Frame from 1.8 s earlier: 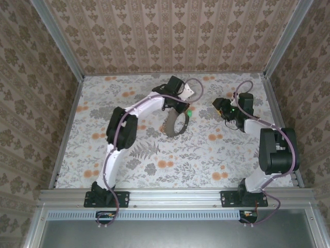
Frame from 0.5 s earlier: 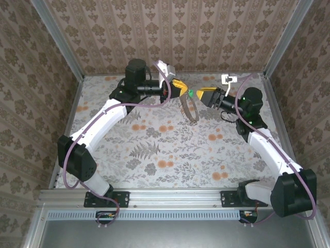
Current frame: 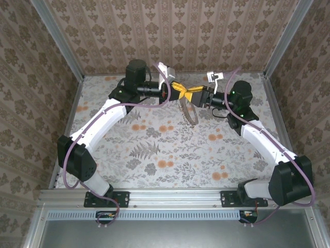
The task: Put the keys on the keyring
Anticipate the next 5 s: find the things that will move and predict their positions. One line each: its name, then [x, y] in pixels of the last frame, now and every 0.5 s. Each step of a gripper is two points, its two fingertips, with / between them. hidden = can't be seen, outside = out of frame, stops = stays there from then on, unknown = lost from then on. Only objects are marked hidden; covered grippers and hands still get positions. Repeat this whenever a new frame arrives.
large metal keyring plate: [189, 110] [187, 110] [181, 110] [182, 108] [182, 107] [182, 107] [182, 106] [181, 106] [181, 107] [180, 108] [184, 109]
robot's left gripper: [186, 92]/[186, 92] [185, 91]/[185, 91] [177, 76]/[181, 85] [175, 83]/[177, 89] [176, 84]/[178, 89] [176, 85]/[177, 89] [179, 88]/[179, 93] [180, 88]/[181, 92] [180, 87]/[181, 91] [182, 89]/[182, 91] [183, 89]/[183, 89]

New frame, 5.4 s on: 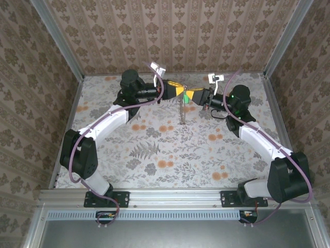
robot's right gripper: [187, 92]/[187, 92] [184, 95]/[184, 95] [187, 100]/[189, 97] [190, 94]/[192, 91] [188, 87]/[188, 85] [190, 90]/[191, 88] [185, 88]/[186, 87] [188, 86]/[189, 85] [185, 85]/[186, 84] stops

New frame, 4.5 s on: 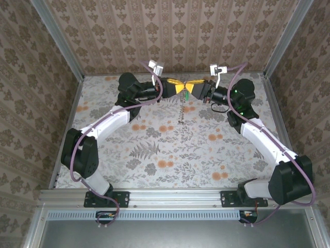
large metal keyring plate: [182, 105] [182, 105] [182, 106] [181, 108] [179, 110] [178, 111] [181, 109] [183, 108] [180, 106] stops
key with green tag: [187, 95] [187, 96] [187, 97] [186, 99] [185, 100] [184, 101] [185, 101] [185, 99] [182, 98] [182, 99] [185, 97]
robot's left gripper: [184, 86]/[184, 86] [184, 87]/[184, 87] [178, 82]/[178, 87] [175, 86]/[175, 91] [178, 87]/[178, 92] [180, 90]/[180, 94] [182, 93]/[182, 93] [186, 90]/[186, 90] [185, 88]/[185, 88] [184, 86]/[184, 86] [184, 85]/[184, 85]
robot's right gripper: [186, 85]/[187, 84] [186, 85]/[186, 85] [185, 88]/[185, 88] [184, 88]/[184, 88] [182, 91]/[182, 91] [182, 91]/[182, 90] [182, 90]/[182, 90] [187, 94]/[188, 91] [187, 92]/[187, 92] [178, 95]/[179, 94] [198, 91]/[200, 90]

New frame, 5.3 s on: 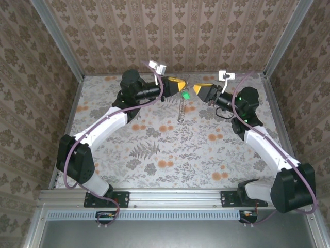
large metal keyring plate: [182, 103] [182, 103] [182, 103] [182, 103] [182, 102] [183, 104] [184, 105] [184, 108] [181, 112] [179, 113] [177, 113]
key with green tag: [185, 94] [185, 93] [186, 92] [185, 92] [185, 91] [185, 93] [186, 95] [186, 98] [184, 102] stops
robot's left gripper: [184, 83]/[184, 83] [184, 81]/[184, 81] [184, 81]/[184, 81] [184, 80]/[184, 80] [184, 79]/[184, 79] [183, 79]/[183, 79] [175, 78]/[177, 83] [174, 83]/[174, 88] [179, 89]/[178, 93] [181, 92]/[180, 96] [182, 94]/[182, 94]
robot's right gripper: [194, 86]/[196, 85] [187, 85]/[188, 85] [186, 82]/[186, 81] [186, 81]/[186, 80] [185, 81]/[185, 81] [184, 81]/[184, 81] [184, 85]/[184, 85] [186, 90]/[186, 90] [183, 93]/[184, 93] stops

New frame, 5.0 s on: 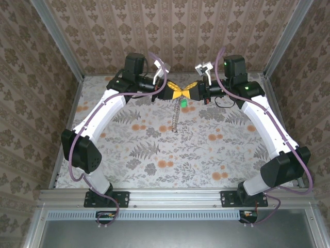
large metal keyring plate: [177, 113] [183, 107] [180, 105] [178, 103] [178, 102] [180, 101] [182, 100] [179, 98] [176, 96] [178, 97] [181, 101]
key with green tag: [184, 102] [188, 100] [186, 99] [184, 98] [183, 96] [184, 94] [185, 91] [181, 89] [177, 88] [179, 90] [183, 92]
robot's left gripper: [182, 94]/[182, 94] [186, 91]/[186, 91] [187, 86]/[187, 86] [186, 84]/[186, 84] [187, 85]/[187, 85] [185, 84]/[185, 84] [182, 80]/[182, 80] [181, 78]/[181, 78] [178, 75]/[178, 75] [181, 80]/[181, 80] [181, 84]/[181, 84]
robot's right gripper: [183, 93]/[183, 93] [187, 95]/[189, 92] [189, 97]/[191, 93] [187, 96]/[187, 96] [181, 94]/[181, 94] [181, 91]/[181, 91] [186, 89]/[186, 89] [177, 88]/[177, 88] [175, 85]/[175, 85] [178, 91]/[178, 91] [184, 93]/[184, 93]

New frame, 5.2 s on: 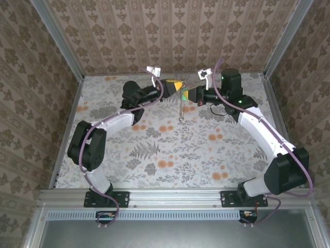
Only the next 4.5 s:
large metal keyring plate: [182, 102] [180, 103] [182, 105] [184, 106] [180, 103] [177, 96] [171, 102] [166, 115] [165, 120] [165, 120]
key with green tag: [184, 94] [187, 93] [189, 91] [191, 90] [188, 88] [183, 83] [175, 106] [167, 129] [158, 139] [158, 137]
robot's left gripper: [181, 84]/[181, 84] [182, 85]/[182, 85] [182, 87]/[182, 87] [184, 88]/[184, 88] [177, 82]/[179, 85] [163, 76]/[167, 79] [159, 80]/[164, 83] [160, 89]/[166, 92] [158, 92]/[167, 96] [114, 99]/[132, 98]
robot's right gripper: [184, 93]/[184, 93] [186, 90]/[187, 90] [189, 92]/[189, 92] [190, 88]/[190, 87] [189, 87]/[189, 87] [181, 80]/[182, 80] [174, 102]/[174, 102] [166, 127]/[166, 127] [164, 133]/[170, 132] [205, 102]/[221, 102]

